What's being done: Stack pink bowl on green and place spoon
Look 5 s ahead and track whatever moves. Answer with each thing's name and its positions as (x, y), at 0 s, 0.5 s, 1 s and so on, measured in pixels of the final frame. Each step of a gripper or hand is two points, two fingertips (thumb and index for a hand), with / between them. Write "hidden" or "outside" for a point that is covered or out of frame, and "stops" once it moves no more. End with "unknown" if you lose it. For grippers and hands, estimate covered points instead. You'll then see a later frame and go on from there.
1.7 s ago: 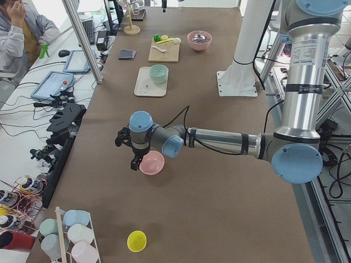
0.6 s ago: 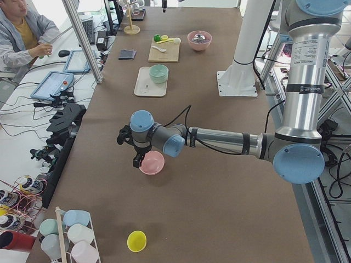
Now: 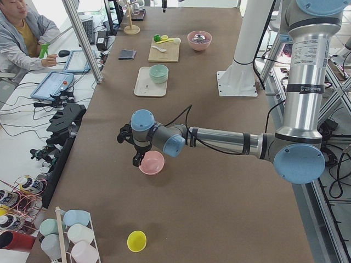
small pink bowl: (152, 163) (152, 163) (152, 163) (152, 163) (152, 163) (152, 163) (152, 163) (149, 135) (145, 100) (146, 78) (153, 69)
person's hand: (55, 55)/(57, 61) (61, 60)/(65, 64) (63, 61)/(68, 65) (62, 62)/(67, 66) (62, 62)/(66, 66) (62, 62)/(67, 66) (62, 62)/(66, 66) (63, 62)/(68, 65) (65, 61)/(70, 63) stops
robot's left gripper: (139, 164)/(148, 148) (139, 163)/(148, 148) (139, 164)/(148, 150) (140, 165)/(148, 150) (141, 170)/(149, 155) (144, 175)/(152, 161) (148, 177)/(154, 166) (143, 155)/(144, 154) (141, 103)/(141, 102) (149, 77)/(149, 76) (154, 73)/(154, 73)
robot's right gripper: (163, 14)/(162, 9) (163, 14)/(162, 9) (163, 14)/(162, 9) (163, 14)/(162, 9) (164, 14)/(162, 10) (164, 14)/(163, 10) (164, 14)/(163, 10) (164, 14)/(163, 10) (162, 19)/(162, 15) (161, 32)/(162, 28) (162, 43)/(163, 38)

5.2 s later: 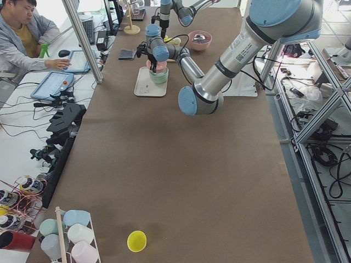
robot's left gripper: (154, 73)/(155, 72) (155, 72)/(155, 72) (154, 73)/(155, 72) (153, 77)/(156, 68) (153, 78)/(156, 68) (154, 78)/(157, 69) (154, 86)/(158, 76) (152, 88)/(157, 78) (144, 106)/(150, 96) (143, 133)/(150, 120) (145, 146)/(151, 131)
robot's right gripper: (161, 44)/(162, 39) (158, 46)/(160, 42) (154, 48)/(157, 44) (154, 50)/(157, 47) (156, 49)/(156, 49) (151, 50)/(152, 50) (152, 59)/(152, 59) (153, 56)/(156, 54) (154, 30)/(157, 26) (158, 13)/(158, 9) (161, 12)/(161, 7)

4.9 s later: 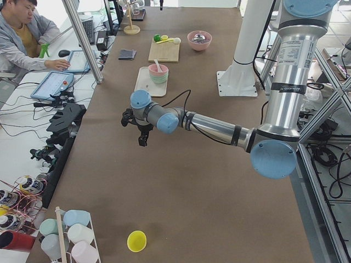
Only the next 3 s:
person's hand: (65, 61)/(70, 65) (65, 61)/(70, 64) (64, 60)/(69, 64) (64, 61)/(69, 65) (64, 60)/(68, 65) (62, 59)/(66, 63) (60, 58)/(64, 61)
robot's left gripper: (145, 143)/(151, 129) (144, 162)/(151, 148) stops

